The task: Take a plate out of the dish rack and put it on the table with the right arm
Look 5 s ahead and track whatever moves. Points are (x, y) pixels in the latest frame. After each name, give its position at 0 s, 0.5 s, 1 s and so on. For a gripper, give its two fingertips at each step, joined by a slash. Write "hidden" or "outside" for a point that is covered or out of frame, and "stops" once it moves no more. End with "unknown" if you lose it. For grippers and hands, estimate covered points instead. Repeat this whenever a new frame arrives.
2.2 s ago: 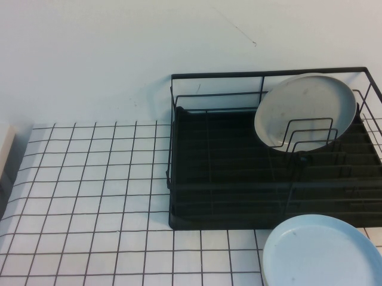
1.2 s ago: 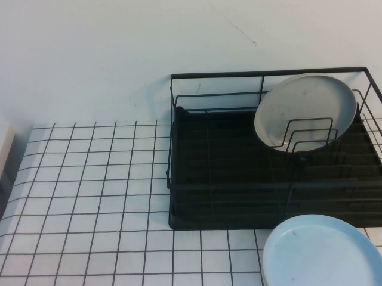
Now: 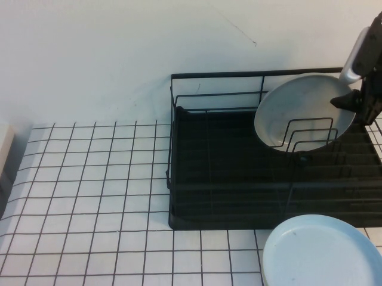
grey plate: (306, 112) (305, 110) (315, 41) (341, 124) (352, 209) (336, 240) (328, 253) (325, 258) stops
right gripper: (331, 101)/(350, 97) (332, 82)/(338, 85) (356, 8)/(362, 11) outside outside (378, 228)/(381, 234) outside outside outside outside outside

